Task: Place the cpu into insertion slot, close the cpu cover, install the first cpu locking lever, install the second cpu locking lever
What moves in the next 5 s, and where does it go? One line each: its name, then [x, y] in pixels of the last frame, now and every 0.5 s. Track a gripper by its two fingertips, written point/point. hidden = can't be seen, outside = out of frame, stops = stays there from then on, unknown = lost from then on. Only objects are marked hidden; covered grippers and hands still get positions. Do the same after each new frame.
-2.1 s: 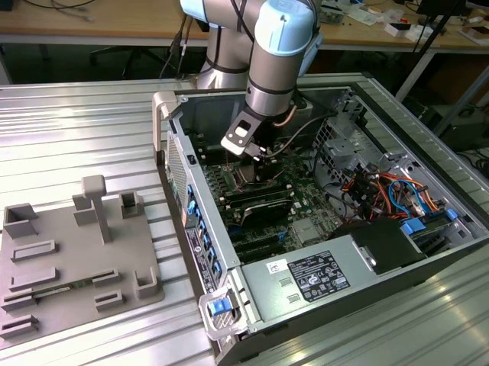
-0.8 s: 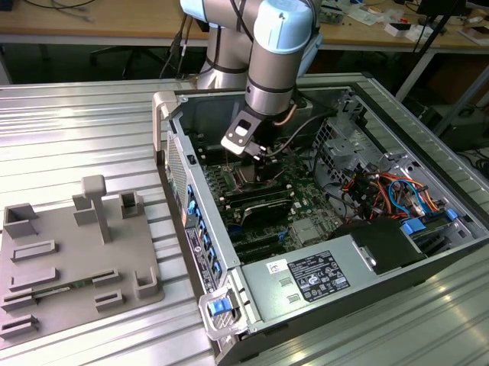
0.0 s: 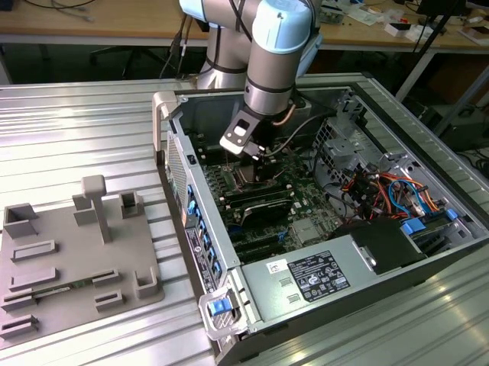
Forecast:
gripper: [257, 183]/[246, 164] [256, 183]/[245, 164] [256, 182]/[245, 163] [256, 182]/[245, 163] [256, 182]/[245, 163] [257, 181]/[246, 162] [258, 178]/[247, 159] [256, 174]/[249, 161] [254, 170]/[251, 166] stops

